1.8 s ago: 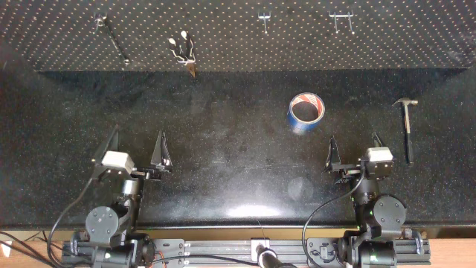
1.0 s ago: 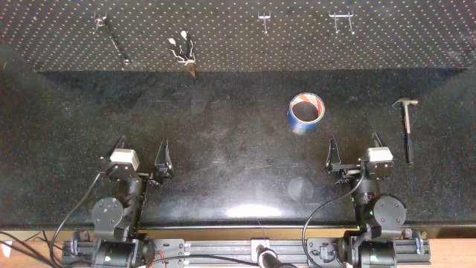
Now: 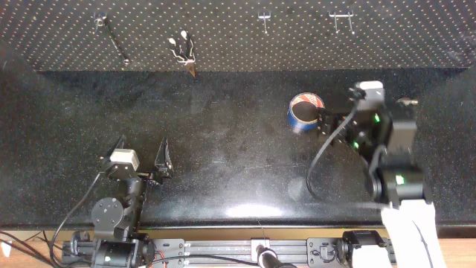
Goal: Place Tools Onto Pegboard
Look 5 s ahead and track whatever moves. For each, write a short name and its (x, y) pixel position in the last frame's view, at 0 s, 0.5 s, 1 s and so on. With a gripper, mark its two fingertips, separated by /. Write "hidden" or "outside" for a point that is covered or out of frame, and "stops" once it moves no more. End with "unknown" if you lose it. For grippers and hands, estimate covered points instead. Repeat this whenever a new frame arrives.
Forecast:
blue tape roll: (306, 112) (306, 112) (306, 112) (306, 112) (306, 112) (306, 112) (303, 103) (298, 92) (292, 81) (297, 61) (283, 40)
robot's right gripper: (315, 106)/(351, 104) (288, 110)/(322, 111) (269, 114)/(302, 110) (269, 116)/(300, 113) (269, 117)/(301, 115) (276, 116)/(294, 115) (284, 114)/(285, 114) (288, 82)/(289, 83) (267, 81)/(268, 81) (269, 55)/(271, 55) (255, 33)/(257, 33)

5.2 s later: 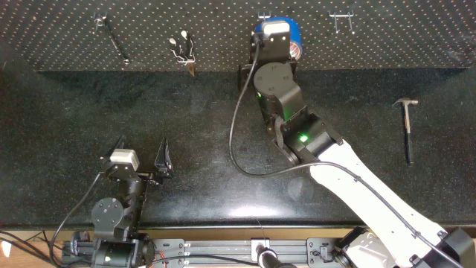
blue tape roll: (278, 40) (265, 48) (271, 35) (270, 33) (269, 32) (267, 31) stops
robot's right gripper: (249, 37)/(250, 37) (236, 43)/(238, 43) (245, 26)/(247, 26) (245, 20)/(246, 21) (244, 21)/(246, 21) (243, 21)/(245, 21) (238, 20)/(251, 22) (239, 23)/(253, 25) (243, 22)/(257, 24) (271, 54)/(286, 56) (367, 100)/(381, 107)

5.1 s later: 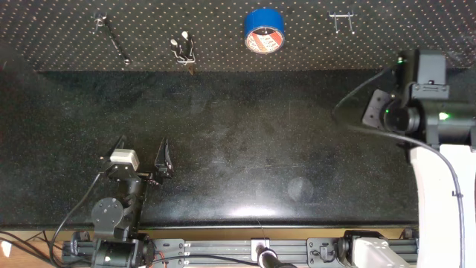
claw hammer with black handle: hidden (407, 128) (407, 128) (407, 128) (407, 128) (407, 128) (407, 128) (406, 128) (405, 128) (401, 120) (393, 109)
robot's right gripper: (367, 105)/(387, 113) (383, 118)/(421, 137) (386, 134)/(423, 144) (404, 136)/(443, 136) (382, 119)/(416, 118) (387, 129)/(421, 129) (387, 133)/(420, 134) (388, 135)/(422, 137) (405, 135)/(407, 135) (403, 131)/(405, 131) (397, 115)/(398, 115)

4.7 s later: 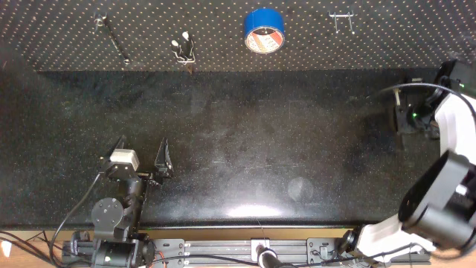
claw hammer with black handle: (398, 115) (390, 104) (378, 79) (361, 63) (351, 53) (347, 45) (344, 39) (341, 35) stops
robot's right gripper: (400, 121)/(401, 121) (386, 114)/(388, 114) (375, 89)/(377, 89) (354, 86)/(356, 86) (339, 65)/(341, 65) (337, 59)/(338, 59) (335, 54)/(337, 53) (332, 51)/(334, 51) (317, 52)/(349, 47) (326, 74)/(362, 69) (355, 132)/(395, 134)

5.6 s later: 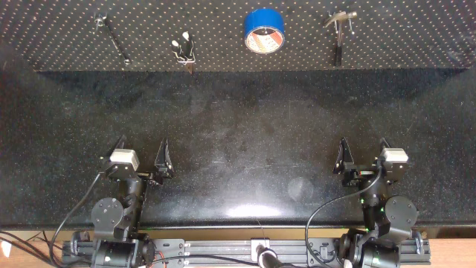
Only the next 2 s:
robot's right gripper: (341, 138)/(378, 138) (343, 137)/(381, 136) (326, 139)/(367, 131) (327, 139)/(367, 131) unknown

